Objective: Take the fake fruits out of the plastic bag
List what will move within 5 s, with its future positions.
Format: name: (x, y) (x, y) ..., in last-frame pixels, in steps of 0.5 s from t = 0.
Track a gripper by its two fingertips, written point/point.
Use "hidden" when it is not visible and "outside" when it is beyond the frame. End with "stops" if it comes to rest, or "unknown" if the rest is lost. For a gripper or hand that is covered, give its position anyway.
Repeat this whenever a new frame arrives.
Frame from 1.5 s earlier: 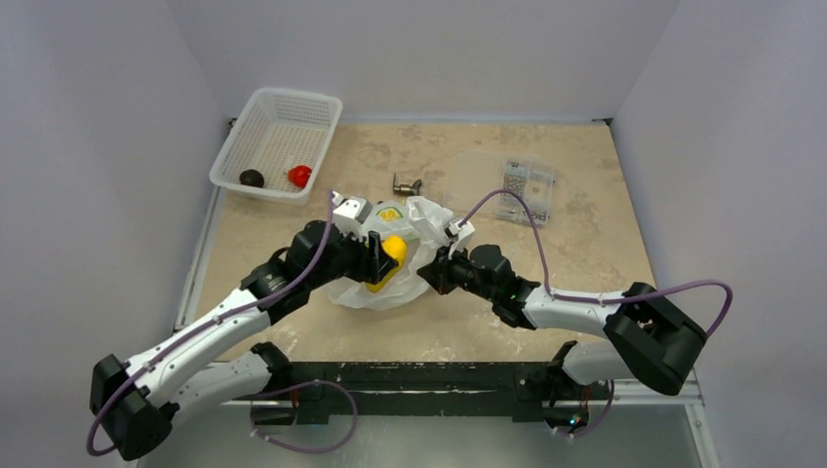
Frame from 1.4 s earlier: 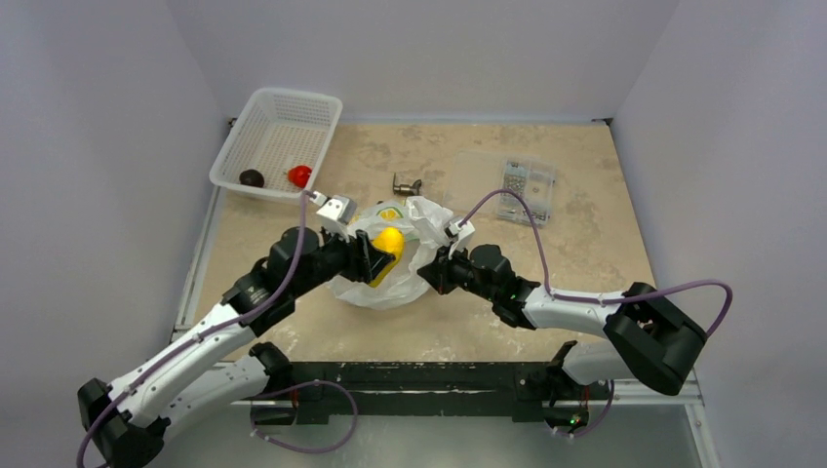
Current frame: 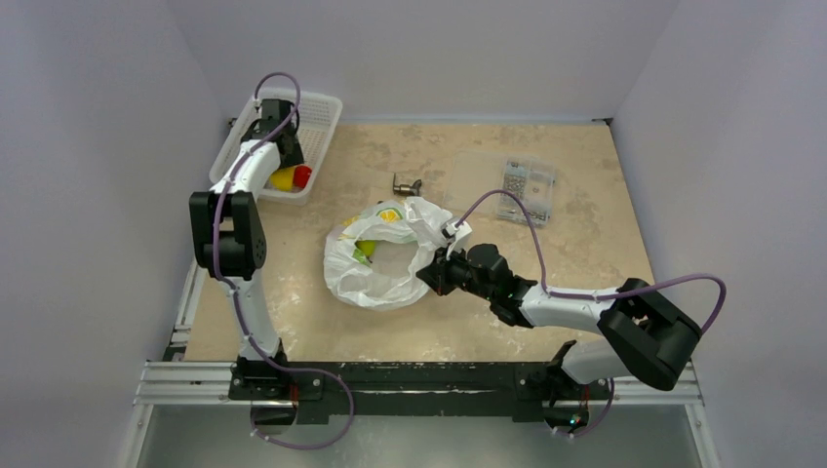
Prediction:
robot's left gripper: (270, 168)/(292, 163) (267, 181)/(300, 170) (348, 235)/(372, 237) (391, 265)/(394, 266) (338, 270)/(340, 270) (340, 280)/(344, 278) (410, 256)/(415, 256) (349, 263)/(356, 262) (376, 250)/(380, 250) (360, 244)/(366, 244) (329, 244)/(355, 243)
robot's right gripper: (416, 273)/(417, 272) (416, 273)/(417, 273) (416, 273)/(417, 272) (416, 270)/(417, 270) (409, 280)/(410, 279) (401, 290)/(402, 289) (411, 272)/(412, 272) (410, 278)/(411, 277) stops

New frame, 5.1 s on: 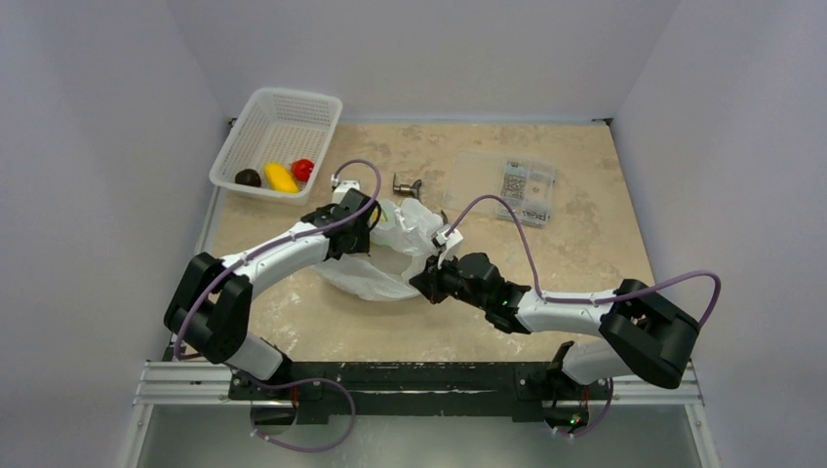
robot's left gripper: (330, 243)/(355, 243) (342, 247)/(350, 247) (385, 267)/(389, 267) (378, 248)/(392, 248) (366, 263)/(382, 264) (358, 296)/(372, 292) (353, 297)/(367, 292) (352, 294)/(366, 289) (348, 296)/(362, 291) (341, 293)/(359, 287) (344, 262)/(366, 258)
robot's right gripper: (410, 280)/(411, 279) (409, 281)/(410, 280) (410, 280)/(411, 279) (410, 280)/(411, 279) (409, 271)/(440, 258) (411, 240)/(445, 215) (369, 201)/(398, 169) (393, 271)/(409, 236) (378, 235)/(395, 207) (357, 208)/(358, 206) (364, 215)/(364, 213)

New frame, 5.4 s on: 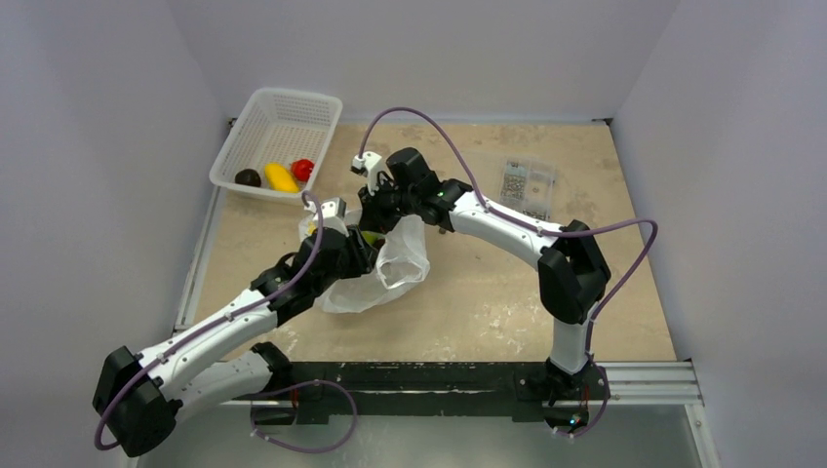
white plastic bag: (367, 259) (366, 258) (369, 251) (371, 255) (376, 259) (380, 260) stops
green pear: (368, 237) hidden hidden hidden (375, 242) (380, 244) stops
small dark purple fruit: hidden hidden (392, 255) (389, 257) hidden hidden hidden (297, 186) stops
robot's left gripper: (366, 254)/(377, 252) (367, 251)/(383, 248) (368, 250)/(388, 243) (374, 260)/(385, 258) (358, 260)/(369, 260) (310, 196)/(323, 194) (279, 175)/(291, 169) (267, 186)/(299, 168) (343, 253)/(366, 253) (366, 266)/(387, 262) (366, 243)/(392, 237)
robot's right gripper: (360, 227)/(361, 226) (358, 223)/(359, 222) (366, 218)/(367, 217) (371, 224)/(372, 223) (395, 242)/(396, 241) stops

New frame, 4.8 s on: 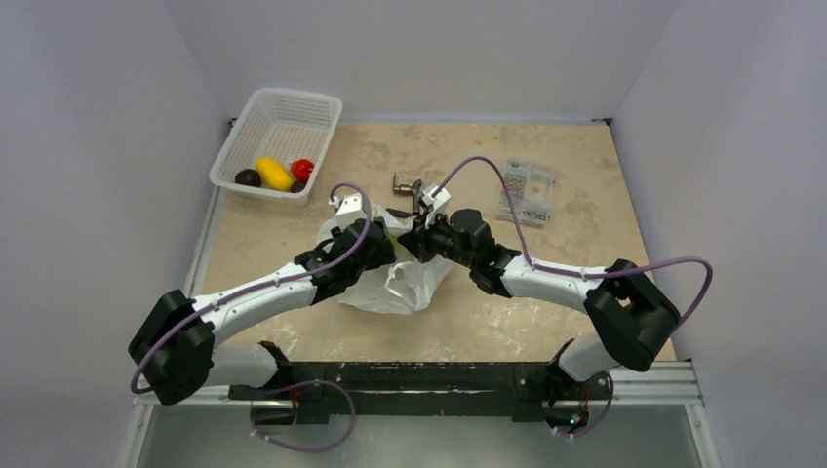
small red fruit: (302, 169) (302, 169) (302, 169) (302, 169) (302, 169) (302, 169) (302, 169) (303, 167) (305, 159) (308, 151) (308, 151)
green pear: (385, 242) hidden hidden (376, 251) (372, 241) (346, 211) (308, 169) (288, 153) (287, 164) (286, 175) (286, 175)
robot's left gripper: (367, 250)/(391, 245) (367, 242)/(393, 237) (368, 240)/(386, 238) (355, 252)/(374, 251) (360, 251)/(379, 251) (355, 197)/(370, 196) (312, 143)/(325, 134) (272, 167)/(289, 147) (275, 180)/(298, 159) (355, 252)/(371, 253) (383, 260)/(385, 260)
robot's right gripper: (398, 238)/(399, 237) (401, 237)/(402, 236) (394, 240)/(395, 239) (376, 244)/(377, 243) (396, 237)/(397, 236) stops

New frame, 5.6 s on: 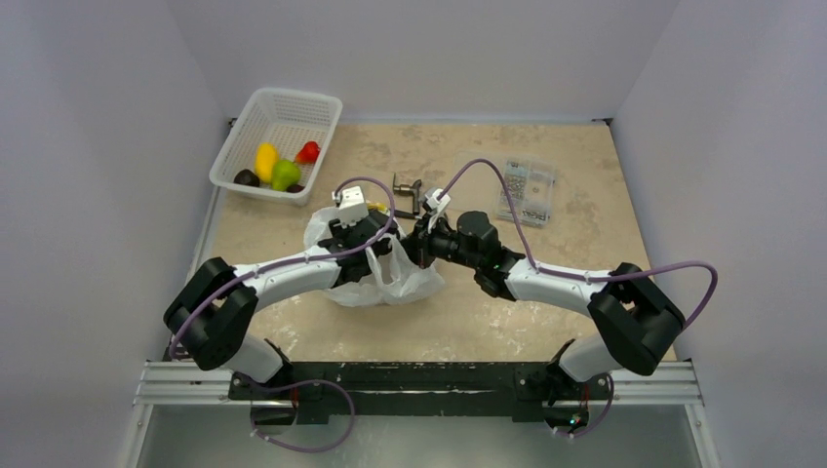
red apple: hidden hidden (368, 220) (361, 225) hidden hidden hidden (358, 248) hidden (354, 274) (344, 263)
robot's left gripper: (351, 240)/(373, 234) (356, 238)/(380, 230) (346, 253)/(370, 246) (344, 257)/(364, 251) (346, 253)/(364, 248) (355, 253)/(366, 251) (338, 237)/(363, 230) (347, 226)/(363, 223) (358, 248)/(373, 248) (349, 270)/(364, 271) (329, 249)/(346, 250)
robot's right gripper: (391, 246)/(392, 245) (391, 243)/(397, 239) (381, 229)/(412, 211) (379, 221)/(381, 220) (374, 245)/(375, 244) (376, 245)/(376, 244) (375, 248)/(376, 248) (386, 265)/(387, 264) (393, 258)/(394, 257) stops

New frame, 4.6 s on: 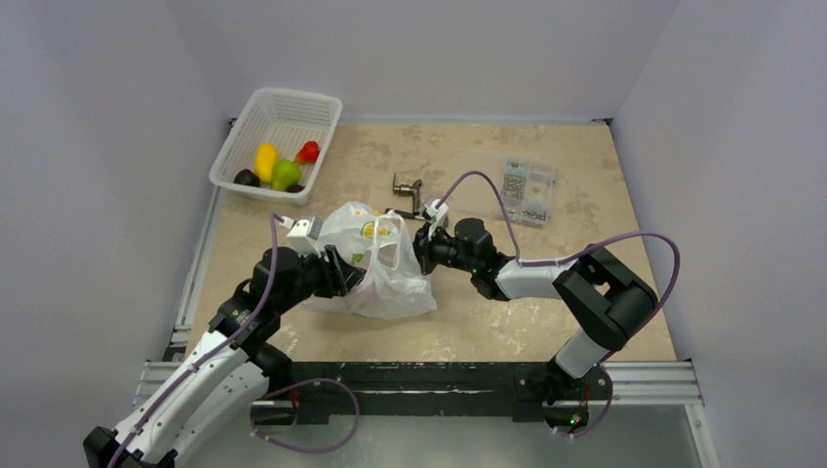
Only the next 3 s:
white plastic bag: (372, 262) (368, 261) (360, 262) (361, 258) (365, 253) (367, 253) (393, 246)
small red fruit: (308, 151) (308, 151) (308, 151) (308, 151) (309, 149) (319, 132) (319, 132)
red apple: (354, 274) (344, 258) (352, 194) (314, 136) (293, 140) stops
robot's left gripper: (347, 270)/(362, 271) (329, 243)/(347, 244) (339, 181)/(358, 184) (290, 118)/(310, 114) (272, 126)/(290, 118) (243, 127)/(279, 109) (286, 207)/(317, 192)
robot's right gripper: (396, 254)/(397, 253) (395, 255)/(396, 254) (395, 253)/(396, 252) (395, 252)/(396, 251) (399, 248)/(400, 247) (400, 247)/(401, 246) (425, 240)/(427, 239)

